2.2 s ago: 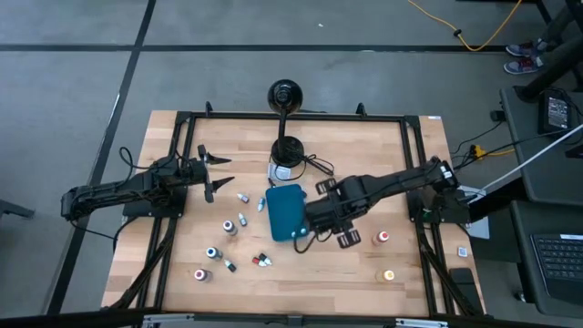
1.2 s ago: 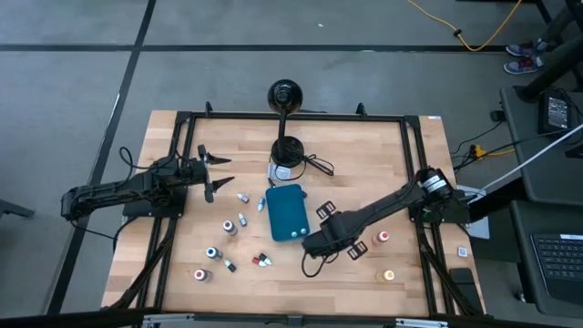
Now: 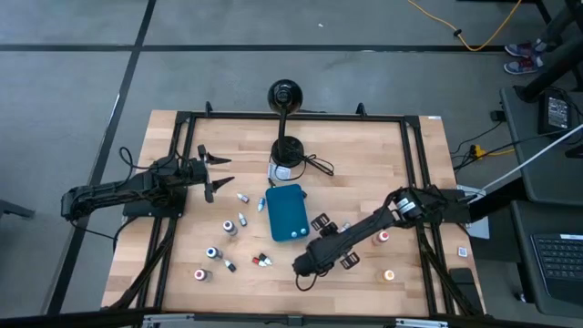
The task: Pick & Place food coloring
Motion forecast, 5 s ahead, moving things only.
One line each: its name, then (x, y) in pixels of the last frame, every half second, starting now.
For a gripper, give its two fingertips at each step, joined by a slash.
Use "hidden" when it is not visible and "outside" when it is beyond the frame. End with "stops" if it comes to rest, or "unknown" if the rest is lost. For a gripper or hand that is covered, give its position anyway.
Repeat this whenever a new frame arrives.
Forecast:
robot's right gripper: (344, 238)/(338, 230) (347, 235)/(340, 228) (347, 234)/(341, 227) (345, 231)/(343, 229) (344, 231)/(342, 228) (345, 233)/(341, 229) (347, 233)/(340, 226) (349, 230)/(343, 225) (344, 231)/(341, 228) (331, 240)/(329, 235) (321, 215)/(322, 211)

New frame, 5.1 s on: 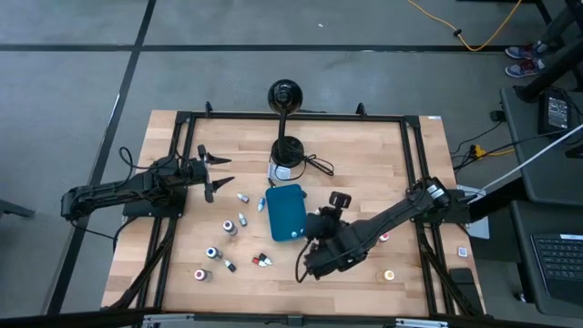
small food coloring bottle: hidden (316, 201) (297, 210) (267, 203) (276, 213) (284, 222) (286, 226) (285, 229) (285, 231) hidden hidden
robot's right gripper: (319, 212)/(321, 208) (315, 200)/(317, 196) (295, 208)/(298, 203) (265, 213)/(266, 208) (267, 218)/(268, 214) (281, 223)/(283, 219) (284, 228)/(285, 224) (284, 231)/(285, 227) (284, 236)/(285, 231) stops

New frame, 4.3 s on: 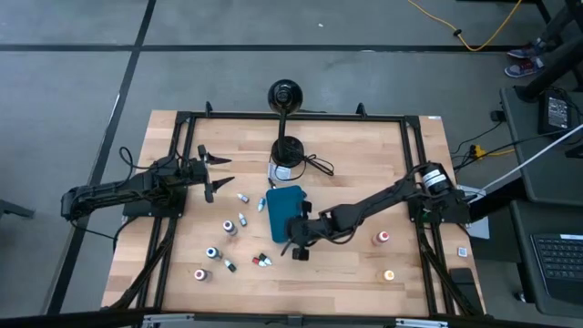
robot's right gripper: (286, 233)/(286, 229) (285, 235)/(286, 229) (285, 237)/(285, 229) (278, 225)/(280, 217) (272, 223)/(270, 214) (276, 219)/(275, 206) (313, 199)/(317, 186) (321, 206)/(323, 194) (307, 207)/(310, 195) (307, 199)/(310, 188) (305, 200)/(309, 189)

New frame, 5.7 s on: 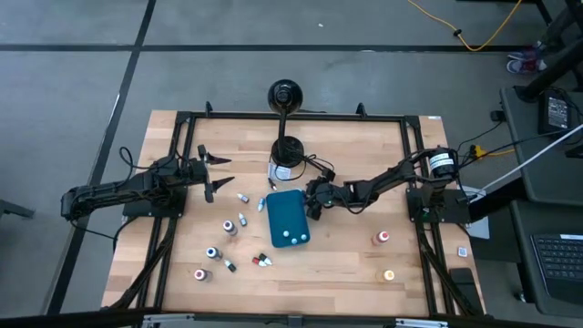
small dark food coloring bottle: (302, 193) (302, 193) (302, 193) (302, 193) (313, 190) (313, 190) (309, 206) (303, 214) (276, 224) (269, 225) (266, 225)
robot's left gripper: (232, 162)/(235, 177) (232, 162)/(235, 177) (233, 162)/(235, 177) (233, 162)/(235, 177) (233, 162)/(235, 177) (232, 162)/(235, 177) (232, 162)/(235, 177) (234, 168)/(233, 182) (236, 176)/(231, 192) (254, 201)/(247, 221) (268, 211)/(262, 233)
robot's right gripper: (302, 196)/(307, 186) (301, 197)/(305, 187) (303, 198)/(304, 193) (303, 198)/(305, 194) (313, 192)/(315, 188) (312, 191)/(314, 187) (307, 210)/(309, 205) (302, 217)/(303, 211) (272, 227)/(273, 221) (264, 228)/(265, 222) (264, 228)/(265, 222)

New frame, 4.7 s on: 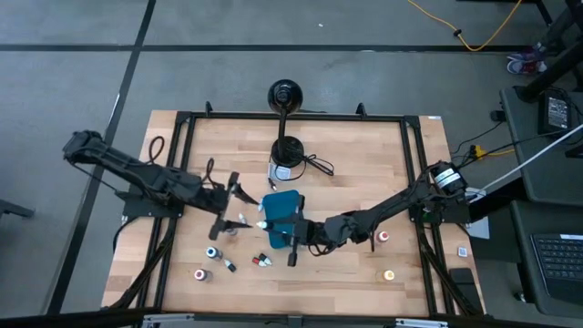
small dark food coloring bottle: (266, 225) (266, 225) (266, 225) (266, 226) (266, 224) (267, 221) (273, 211) (287, 208) hidden hidden hidden
robot's left gripper: (260, 205)/(254, 226) (269, 212)/(263, 233) (265, 216)/(262, 231) (267, 220)/(265, 231) (266, 225)/(265, 229) (266, 222)/(266, 226) (274, 206)/(274, 210) (289, 204)/(289, 207) (293, 219)/(293, 223) (294, 228)/(295, 231) (295, 230)/(296, 232)
robot's right gripper: (264, 228)/(265, 222) (264, 228)/(265, 222) (264, 229)/(265, 222) (264, 228)/(265, 222) (264, 229)/(265, 222) (266, 230)/(268, 218) (307, 209)/(314, 193) (325, 202)/(331, 188) (330, 200)/(337, 186) (331, 205)/(338, 191) (331, 208)/(338, 194)

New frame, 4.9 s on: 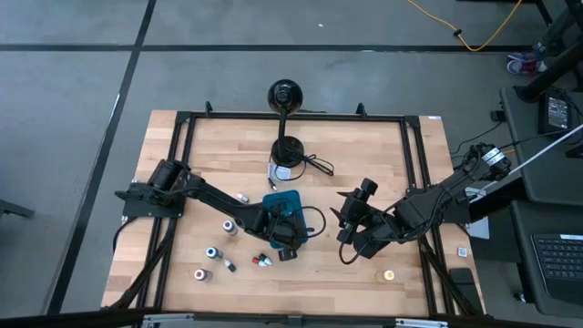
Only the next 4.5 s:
robot's left gripper: (295, 230)/(295, 233) (296, 228)/(297, 234) (296, 224)/(298, 235) (295, 223)/(299, 236) (295, 220)/(299, 232) (292, 211)/(297, 224) (263, 194)/(273, 204) (242, 198)/(254, 204) (249, 203)/(261, 209) (254, 203)/(265, 208)

